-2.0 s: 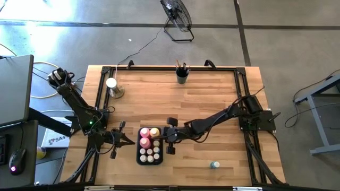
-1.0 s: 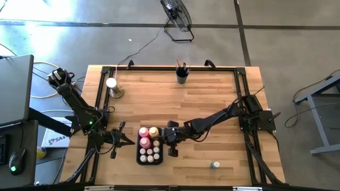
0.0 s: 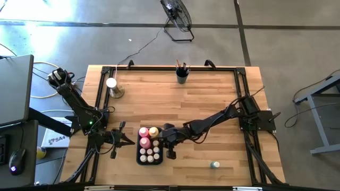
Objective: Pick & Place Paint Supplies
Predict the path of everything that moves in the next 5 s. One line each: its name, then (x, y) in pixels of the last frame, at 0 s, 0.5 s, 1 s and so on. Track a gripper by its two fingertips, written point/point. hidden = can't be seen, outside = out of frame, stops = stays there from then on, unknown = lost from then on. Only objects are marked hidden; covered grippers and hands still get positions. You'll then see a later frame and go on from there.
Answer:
robot's right gripper: (159, 147)/(159, 147) (157, 148)/(157, 148) (158, 147)/(158, 147) (158, 145)/(158, 145) (159, 145)/(159, 145) (170, 137)/(170, 137) (193, 141)/(193, 141) (215, 151)/(215, 151) (222, 156)/(222, 156) (220, 158)/(223, 155) (216, 163)/(221, 157)

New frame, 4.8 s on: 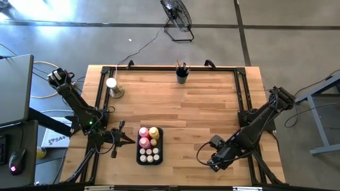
small teal paint bottle with white cap: hidden hidden hidden hidden hidden hidden hidden hidden hidden (202, 162) (191, 155)
robot's right gripper: (216, 163)/(221, 158) (217, 164)/(222, 158) (216, 164)/(221, 159) (215, 167)/(220, 162) (215, 169)/(220, 164) (214, 167)/(218, 162) (216, 168)/(219, 164) (215, 168)/(218, 164) (213, 168)/(216, 164) (205, 164)/(208, 160) (194, 155)/(195, 151)

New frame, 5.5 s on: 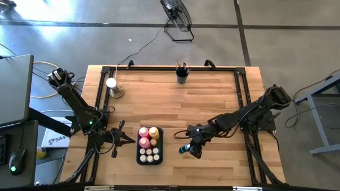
robot's right gripper: (189, 150)/(190, 146) (185, 149)/(186, 145) (185, 148)/(187, 144) (181, 146)/(182, 141) (184, 143)/(184, 139) (182, 145)/(183, 140) (181, 147)/(182, 142) (182, 148)/(182, 143) (180, 149)/(181, 144) stops

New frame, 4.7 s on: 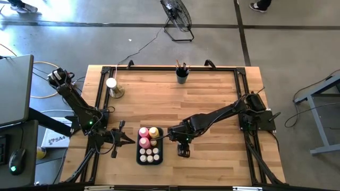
black tray: (150, 146) (150, 146) (150, 146) (150, 146) (150, 146) (150, 146) (150, 146) (151, 147) (154, 147) (156, 147) (157, 147)
large yellow paint bottle: (154, 133) (154, 133) (154, 133) (154, 133) (154, 133) (154, 133) (154, 133) (155, 133) (159, 134) (161, 134) (162, 134)
large pink paint bottle: (144, 133) (144, 133) (144, 133) (144, 133) (144, 133) (144, 133) (144, 133) (146, 133) (149, 133) (151, 133) (152, 134)
large pink paint bottle: (145, 143) (145, 143) (145, 143) (145, 143) (145, 143) (145, 143) (145, 143) (146, 143) (150, 143) stops
small tan paint bottle: (154, 143) (154, 143) (154, 143) (154, 143) (154, 143) (154, 143) (154, 143) (155, 143) (158, 144) stops
small white-capped paint bottle: (149, 152) (149, 152) (149, 152) (149, 152) (149, 152) (149, 152) (149, 152) (151, 152) (154, 153) stops
small white-capped paint bottle: (156, 151) (156, 151) (156, 151) (156, 151) (156, 151) (156, 151) (156, 151) (158, 151) (161, 152) stops
small white-capped paint bottle: (150, 159) (150, 159) (150, 159) (150, 159) (150, 159) (150, 159) (150, 159) (152, 159) (155, 160) stops
small white-capped paint bottle: (156, 158) (156, 158) (156, 158) (156, 158) (156, 158) (156, 158) (156, 158) (158, 158) (161, 158) stops
robot's left gripper: (135, 143)/(135, 143) (135, 143)/(135, 143) (135, 143)/(135, 143) (135, 143)/(135, 143) (133, 141)/(133, 141) (133, 138)/(133, 138) (136, 142)/(136, 142) (142, 146)/(142, 146) (145, 144)/(145, 144) (147, 144)/(147, 144) (147, 146)/(147, 146)
robot's right gripper: (181, 150)/(181, 144) (183, 153)/(184, 144) (185, 147)/(184, 138) (185, 142)/(184, 134) (191, 147)/(191, 144) (191, 147)/(191, 145) (189, 145)/(189, 143) stops

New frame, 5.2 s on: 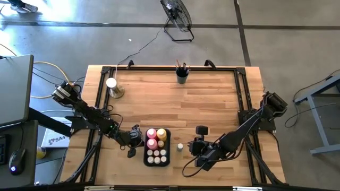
robot's left gripper: (147, 146)/(147, 146) (148, 146)/(148, 146) (143, 141)/(143, 141) (140, 129)/(140, 129) (140, 127)/(140, 127) (140, 123)/(140, 123) stops
robot's right gripper: (189, 145)/(189, 143) (189, 145)/(189, 143) (193, 144)/(193, 142) (195, 142)/(195, 140) (196, 135)/(196, 134) (197, 129)/(197, 127) (194, 132)/(194, 125) (191, 138)/(189, 130) (187, 143)/(184, 135) (185, 147)/(182, 139) (184, 147)/(181, 139)

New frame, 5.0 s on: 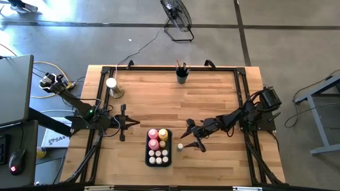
small teal paint bottle with white cap: (180, 147) (180, 147) (179, 147) (179, 147) (178, 147) (178, 147) (178, 147) (178, 147) (176, 138) (173, 139) (173, 140)
robot's right gripper: (184, 147)/(181, 139) (184, 148)/(180, 139) (181, 150)/(178, 142) (179, 152)/(176, 144) (179, 153)/(175, 145) (178, 153)/(175, 146) (177, 151)/(175, 146) (177, 151)/(175, 146) (175, 141)/(173, 136) (172, 142)/(170, 137) (171, 144)/(169, 139)

